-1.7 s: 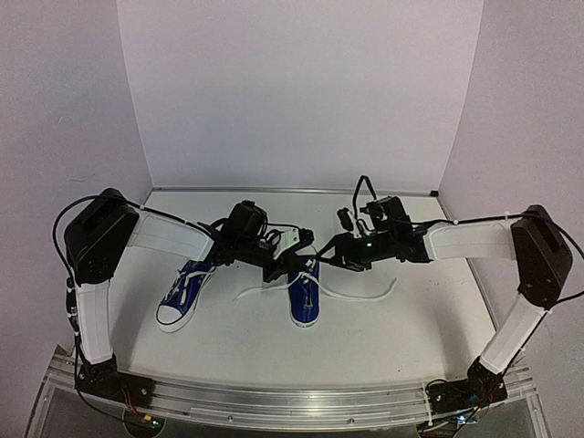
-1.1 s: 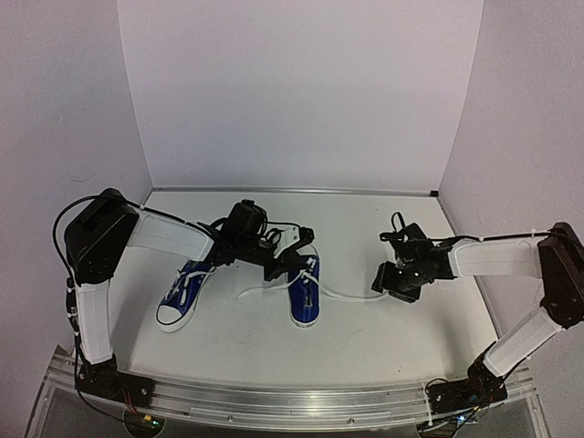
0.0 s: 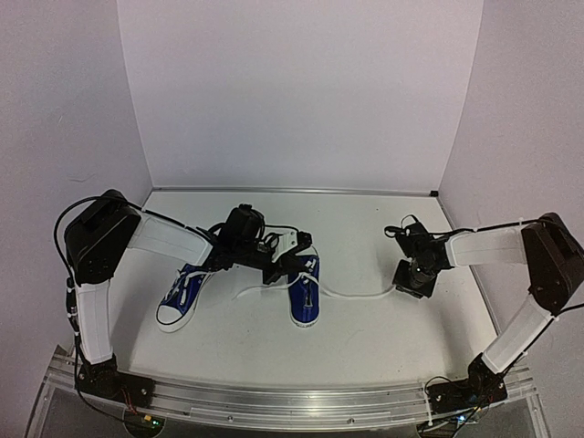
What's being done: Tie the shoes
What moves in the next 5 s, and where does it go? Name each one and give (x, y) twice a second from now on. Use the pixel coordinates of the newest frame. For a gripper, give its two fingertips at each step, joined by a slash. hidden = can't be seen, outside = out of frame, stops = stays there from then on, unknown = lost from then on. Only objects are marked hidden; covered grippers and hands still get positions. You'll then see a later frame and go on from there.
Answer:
white shoelace: (316, 285) (316, 285) (317, 284) (320, 280) (315, 271) (292, 257) (276, 276) stops
right gripper: (393, 285)/(397, 288) (388, 284)/(394, 289) (390, 284)/(396, 289) (406, 278)/(410, 280) (380, 239)/(384, 241) (291, 176)/(291, 178) (265, 213)/(266, 216) (314, 232)/(315, 236) (302, 253)/(304, 257) (297, 261)/(299, 265) (299, 263)/(302, 266)

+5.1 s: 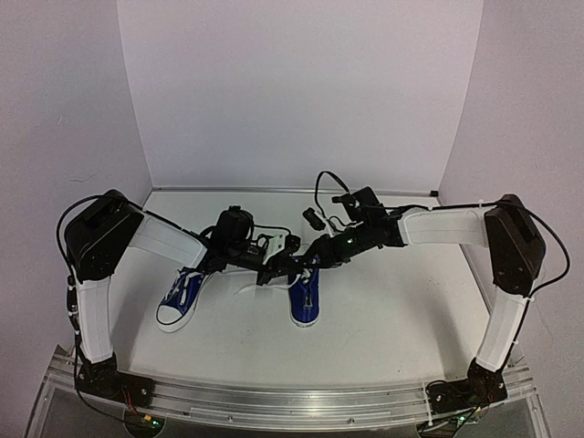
white shoelace: (275, 276) (275, 276) (275, 277) (276, 277) (277, 277) (287, 280) (298, 283) (306, 286) stops
left gripper: (303, 270)/(303, 272) (284, 258)/(286, 268) (262, 251)/(264, 264) (254, 265)/(254, 272) (246, 278)/(244, 281) (287, 288)/(286, 290) (337, 296)/(336, 299) (348, 295)/(352, 302) (300, 266)/(307, 279) (282, 264)/(289, 276) (293, 270)/(295, 280)
right gripper: (299, 263)/(302, 266) (301, 264)/(303, 267) (302, 264)/(304, 267) (305, 263)/(307, 265) (308, 261)/(310, 264) (309, 259)/(311, 262) (310, 257)/(312, 259) (310, 255)/(312, 258) (294, 259)/(296, 261) (282, 264)/(284, 267) (295, 250)/(297, 253)

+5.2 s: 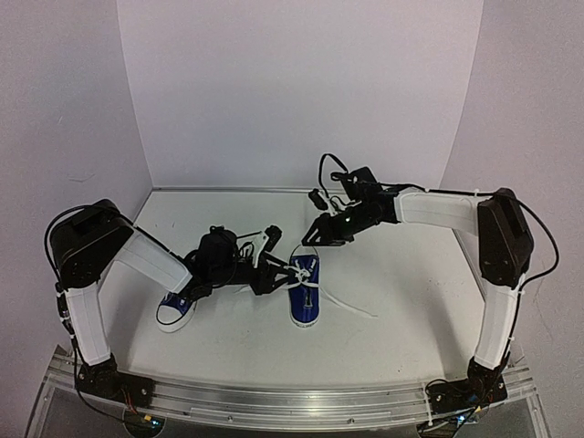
left gripper: (297, 270)/(298, 280) (296, 269)/(296, 272) (295, 278)/(295, 280) (293, 282)/(293, 285) (291, 287)/(291, 290) (289, 290)/(289, 293) (284, 255)/(289, 267) (291, 256)/(291, 269) (303, 267)/(306, 278) (305, 272)/(305, 282) (306, 275)/(305, 284)
right gripper: (302, 242)/(304, 245) (302, 256)/(308, 260) (299, 264)/(306, 268) (300, 269)/(305, 272) (301, 266)/(305, 269) (308, 265)/(311, 267) stops

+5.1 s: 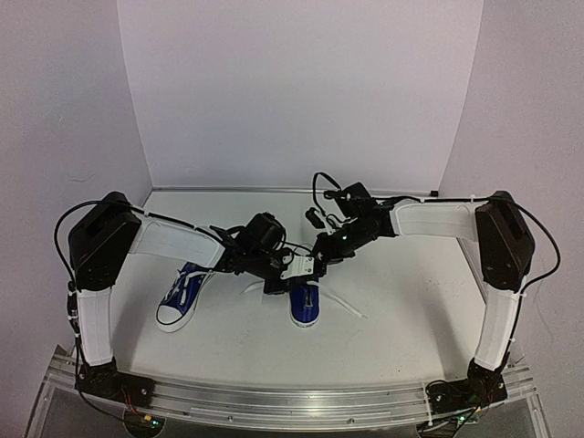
left gripper: (307, 276)/(305, 284) (309, 276)/(308, 281) (307, 274)/(307, 277) (308, 271)/(308, 273) stops
right gripper: (309, 262)/(312, 265) (309, 262)/(312, 265) (309, 262)/(312, 265) (309, 263)/(312, 266) (307, 263)/(309, 266) (304, 264)/(307, 267) (302, 265)/(305, 268) (299, 266)/(302, 269) (302, 264)/(305, 267) (321, 253)/(323, 257) (311, 268)/(318, 271)

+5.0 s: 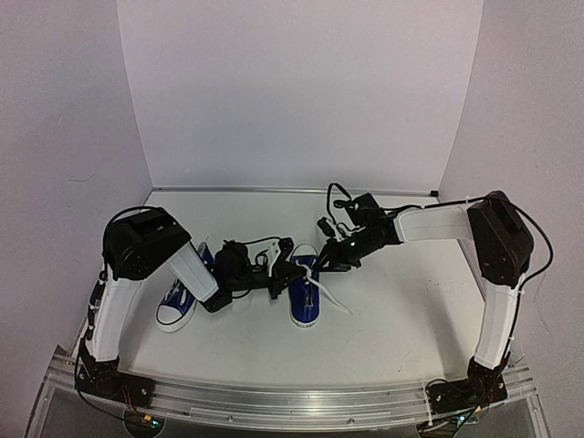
left gripper: (307, 269)/(307, 272) (304, 270)/(304, 273) (302, 272)/(302, 274) (302, 272)/(303, 276) (300, 270)/(301, 277) (291, 263)/(293, 276) (280, 254)/(286, 267) (290, 261)/(291, 268) (289, 265)/(289, 268) (282, 266)/(282, 268) (277, 268)/(277, 271)
right gripper: (311, 268)/(318, 271) (307, 268)/(314, 271) (305, 270)/(310, 273) (305, 270)/(309, 273) (309, 268)/(312, 271) (311, 265)/(314, 268) (312, 266)/(314, 269) (312, 266)/(314, 269) (315, 268)/(317, 271) (330, 267)/(332, 270) (338, 273)/(340, 276)

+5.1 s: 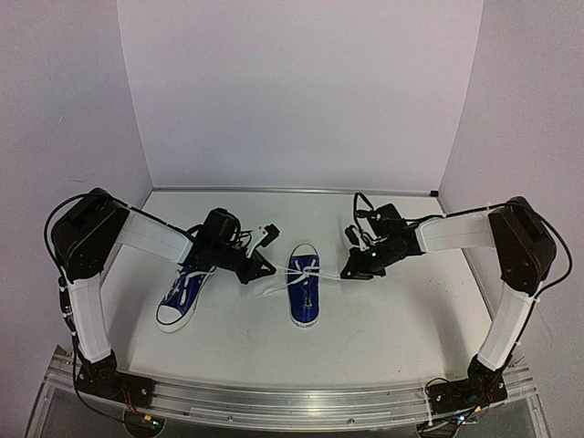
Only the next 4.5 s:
left gripper: (276, 269)/(276, 272) (274, 269)/(276, 276) (277, 267)/(281, 279) (282, 279)/(284, 289) (286, 278)/(288, 287) (289, 278)/(290, 284) (289, 278)/(289, 282) (275, 264)/(279, 276) (282, 254)/(286, 269) (291, 260)/(292, 268)
right gripper: (340, 275)/(342, 277) (330, 278)/(333, 281) (333, 272)/(336, 275) (335, 265)/(337, 269) (332, 272)/(335, 275) (327, 276)/(332, 280) (321, 277)/(328, 281) (323, 276)/(328, 281) (326, 267)/(329, 270) (319, 263)/(322, 266)

